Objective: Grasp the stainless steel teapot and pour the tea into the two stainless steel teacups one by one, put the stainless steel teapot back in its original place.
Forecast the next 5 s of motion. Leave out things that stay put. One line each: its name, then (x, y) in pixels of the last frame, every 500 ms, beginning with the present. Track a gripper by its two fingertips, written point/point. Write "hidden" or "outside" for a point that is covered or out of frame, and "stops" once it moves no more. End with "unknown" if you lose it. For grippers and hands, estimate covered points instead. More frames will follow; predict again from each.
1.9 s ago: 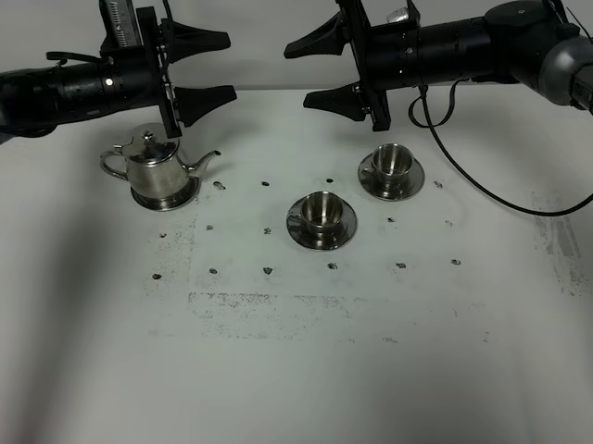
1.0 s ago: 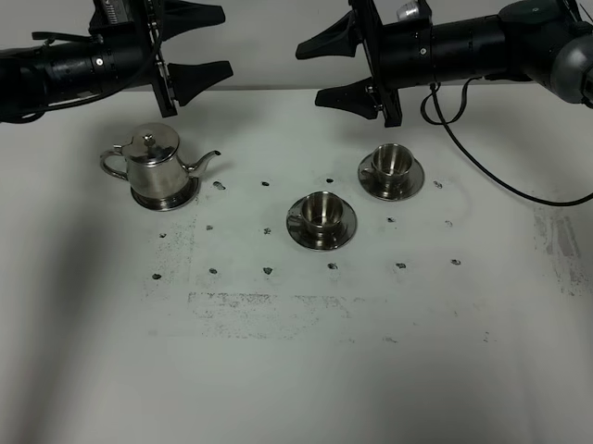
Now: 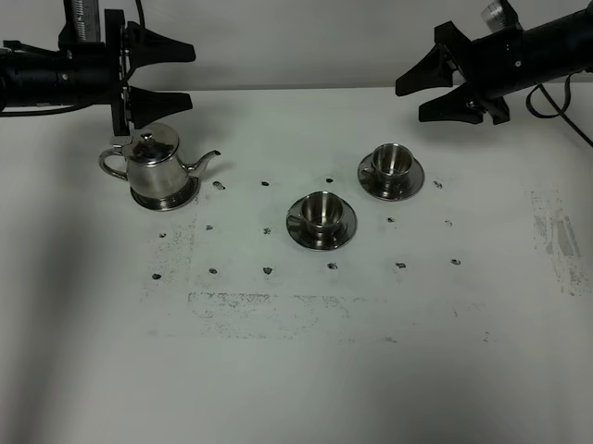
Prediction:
left gripper: (195, 53)/(191, 102) (182, 20)/(176, 68) (174, 0)/(166, 43) (171, 0)/(164, 40) (171, 0)/(164, 40) (171, 0)/(163, 39) (170, 0)/(163, 37) (167, 0)/(160, 28) (162, 0)/(156, 16) stops
right gripper: (396, 88)/(419, 114) (490, 79)/(532, 89) outside outside outside outside outside outside outside outside outside

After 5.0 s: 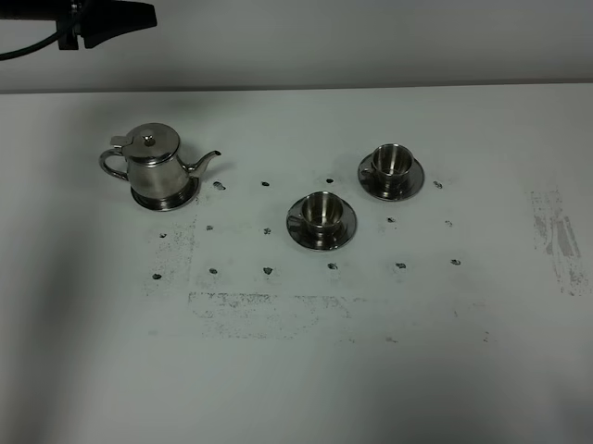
left gripper: (162, 0)/(156, 16) (162, 0)/(154, 22) (161, 0)/(152, 27) (130, 14)/(120, 42) (88, 32)/(77, 59) (46, 50)/(35, 77) (60, 69)/(47, 98) (76, 88)/(62, 119) (91, 104)/(75, 136) (97, 106)/(83, 137) (103, 108)/(91, 139)

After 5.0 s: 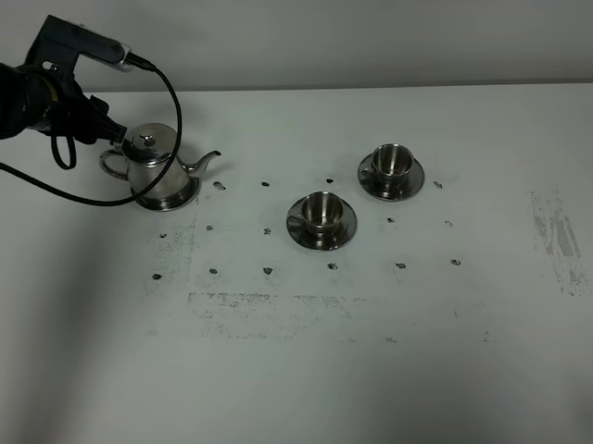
left gripper: (104, 108)/(92, 139) (108, 109)/(97, 141) (114, 110)/(104, 142) (118, 113)/(110, 145) (113, 124)/(109, 156) (105, 143)/(99, 174) (105, 150)/(100, 182) (108, 154)/(102, 185) (111, 157)/(105, 188) stops

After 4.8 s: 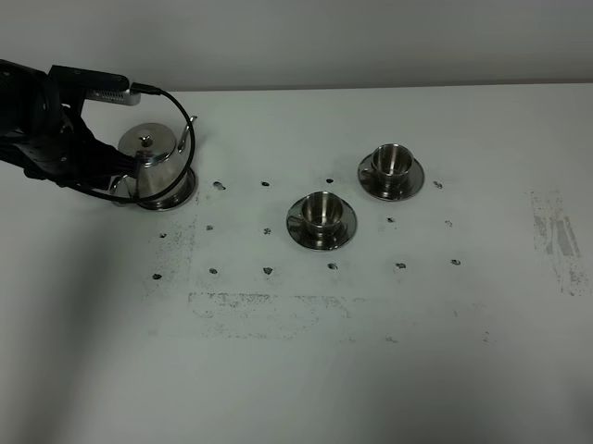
left gripper: (112, 154)/(105, 185) (117, 158)/(109, 189) (120, 167)/(111, 199) (72, 171)/(60, 214) (41, 181)/(26, 231) (68, 217)/(49, 264) (51, 221)/(34, 262) (84, 201)/(68, 234) (121, 179)/(107, 206) (138, 176)/(131, 200) (144, 173)/(140, 196)

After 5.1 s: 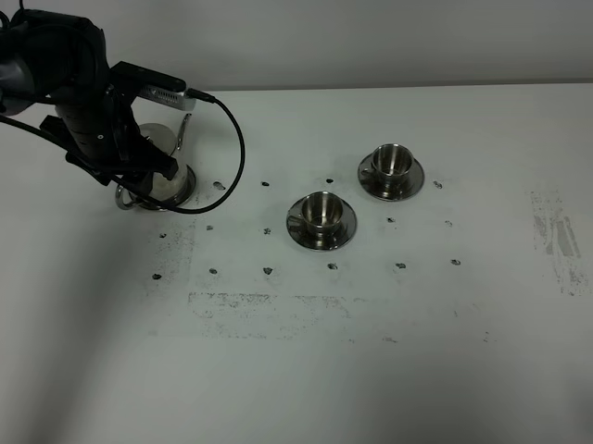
left gripper: (145, 172)/(141, 195) (146, 171)/(143, 194) (146, 171)/(143, 194) (146, 171)/(143, 194) (146, 171)/(144, 194) (146, 172)/(144, 195) (145, 173)/(144, 195) (144, 173)/(144, 194) (142, 173)/(145, 193) (138, 178)/(145, 194) (135, 187)/(145, 195)

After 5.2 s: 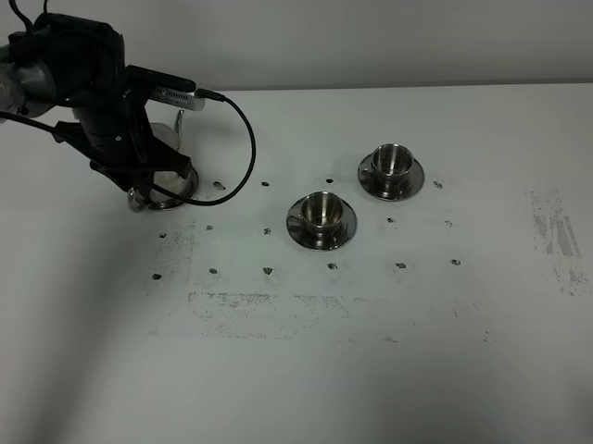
stainless steel teapot: (158, 163) (159, 160) (157, 154) (167, 148) (201, 140) (236, 132) (271, 123) (295, 120) (317, 117) (323, 116) (326, 116)
left gripper: (135, 191)/(145, 195) (137, 189)/(146, 193) (132, 182)/(141, 186) (129, 169)/(137, 174) (150, 150)/(155, 157) (188, 138)/(191, 145) (226, 125)/(227, 132) (250, 119)/(250, 126) (272, 114)/(272, 121) (278, 110)/(277, 117) (282, 105)/(280, 112)

